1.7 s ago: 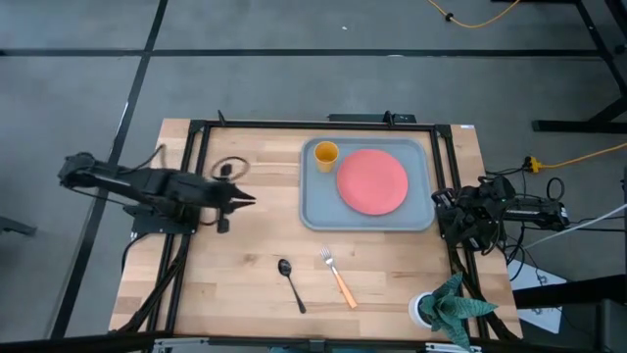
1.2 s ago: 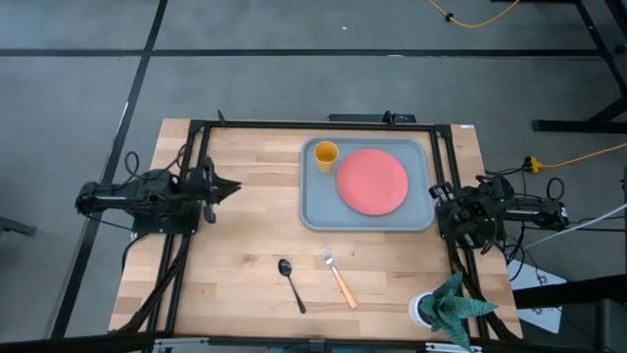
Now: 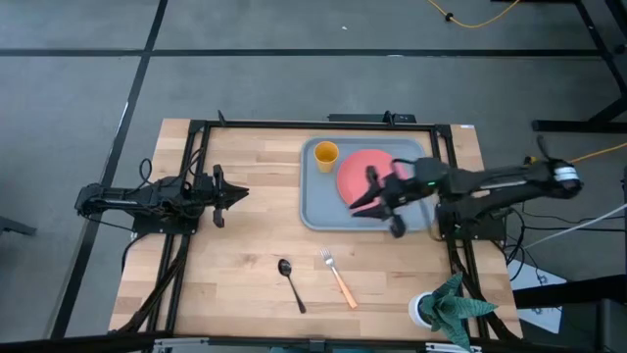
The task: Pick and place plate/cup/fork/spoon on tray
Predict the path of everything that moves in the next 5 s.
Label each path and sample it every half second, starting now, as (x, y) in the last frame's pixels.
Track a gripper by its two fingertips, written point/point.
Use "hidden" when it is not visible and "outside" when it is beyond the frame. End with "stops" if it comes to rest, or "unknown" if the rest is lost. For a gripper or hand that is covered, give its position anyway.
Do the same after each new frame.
robot's right gripper: (350, 217)/(347, 210) (309, 236)/(308, 230) (303, 234)/(300, 220) (311, 266)/(303, 255) (296, 272)/(297, 256) (274, 279)/(283, 267) (278, 281)/(289, 273) (282, 287)/(293, 279) (284, 286)/(295, 278) (290, 288)/(300, 279) (295, 284)/(301, 279)

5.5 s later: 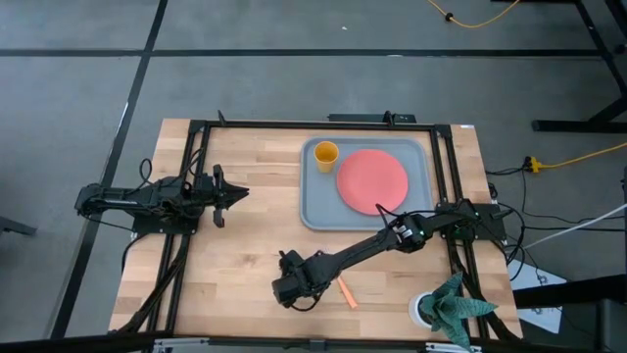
robot's right gripper: (299, 279)/(302, 277) (298, 271)/(298, 271) (304, 254)/(304, 254) (308, 215)/(308, 215) (308, 195)/(308, 195) (310, 197)/(310, 197) (311, 194)/(312, 194) (313, 192)/(315, 192) (315, 193)/(317, 193) (312, 194)/(318, 194) (311, 205)/(319, 201)

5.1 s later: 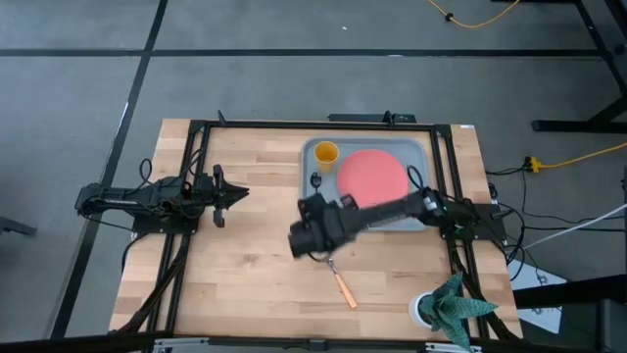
robot's right gripper: (316, 211)/(324, 207) (317, 220)/(325, 213) (319, 244)/(327, 239) (326, 246)/(332, 241) (329, 255)/(336, 251) (332, 267)/(340, 262) (331, 276)/(339, 271) (333, 284)/(341, 280) (337, 283)/(344, 279) (339, 279)/(342, 278) (334, 277)/(337, 275)

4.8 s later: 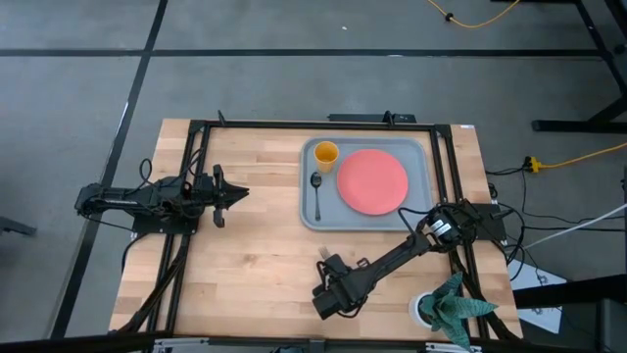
fork with orange handle: (338, 277) (328, 267) (334, 243) (332, 222) hidden (330, 198) stops
robot's right gripper: (337, 279)/(340, 277) (327, 267)/(329, 266) (334, 247)/(337, 246) (333, 226)/(336, 225) (324, 202)/(327, 201) (327, 202)/(329, 202) (327, 198)/(331, 198) (325, 195)/(331, 195) (323, 197)/(330, 197) (305, 241)/(309, 234) (305, 258)/(306, 250)

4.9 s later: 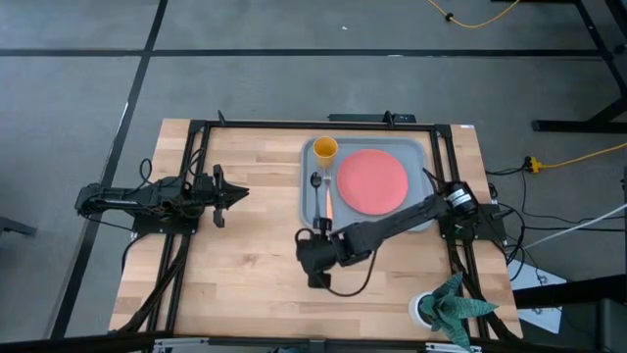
robot's right gripper: (305, 258)/(306, 250) (327, 247)/(327, 239) (368, 218)/(368, 211) (376, 219)/(376, 213) (382, 209)/(381, 201) (389, 205)/(388, 197) (397, 204)/(396, 197) (394, 213)/(393, 206) stops

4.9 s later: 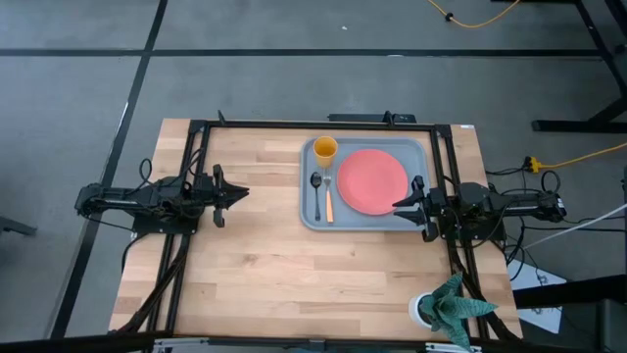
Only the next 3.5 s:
robot's left gripper: (249, 190)/(249, 192) (249, 190)/(249, 192) (249, 190)/(249, 192) (249, 190)/(249, 193) (249, 190)/(249, 193) (249, 200)/(249, 203) stops

